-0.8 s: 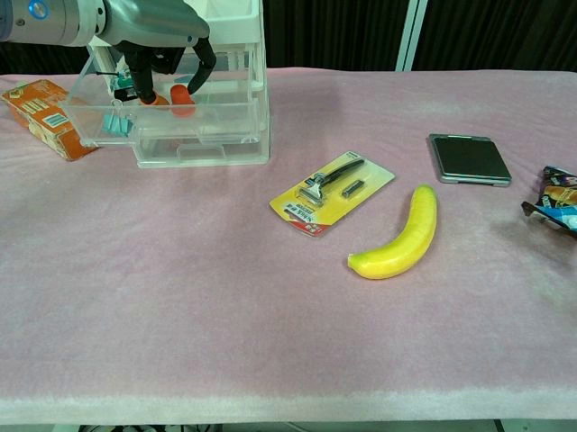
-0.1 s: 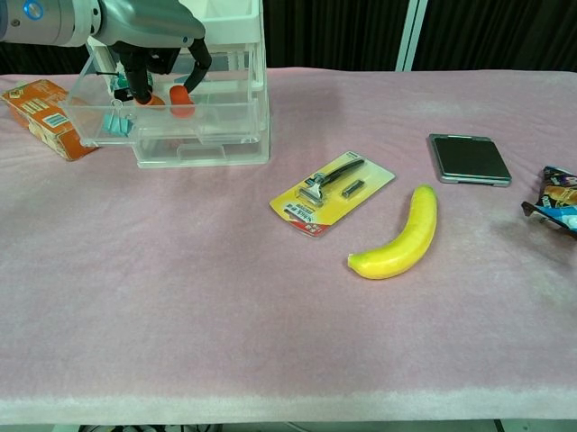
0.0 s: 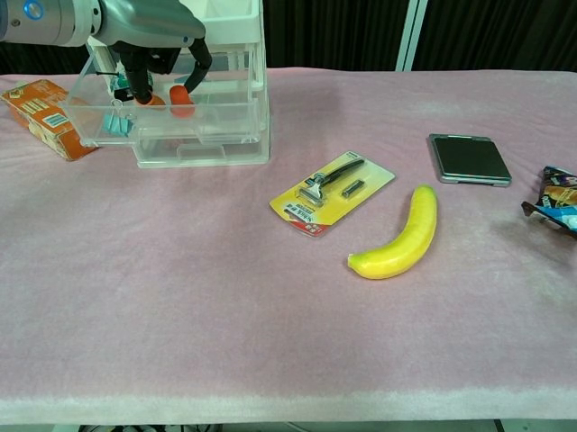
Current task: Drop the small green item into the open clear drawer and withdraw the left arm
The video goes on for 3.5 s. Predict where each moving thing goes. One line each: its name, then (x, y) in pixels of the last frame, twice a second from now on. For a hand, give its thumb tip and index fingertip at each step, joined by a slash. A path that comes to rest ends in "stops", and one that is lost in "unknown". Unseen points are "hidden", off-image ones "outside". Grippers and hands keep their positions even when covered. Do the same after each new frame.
small red plastic cup: (182, 101) (182, 101) (183, 79) (182, 43) (115, 18) (15, 182) (55, 263) (62, 265)
robot hand with orange thumb tip: (162, 103)/(187, 89) (167, 106)/(190, 95) (170, 85)/(192, 72) (170, 50)/(190, 35) (100, 23)/(125, 6) (0, 187)/(28, 169) (41, 267)/(65, 251) (47, 285)/(88, 247)

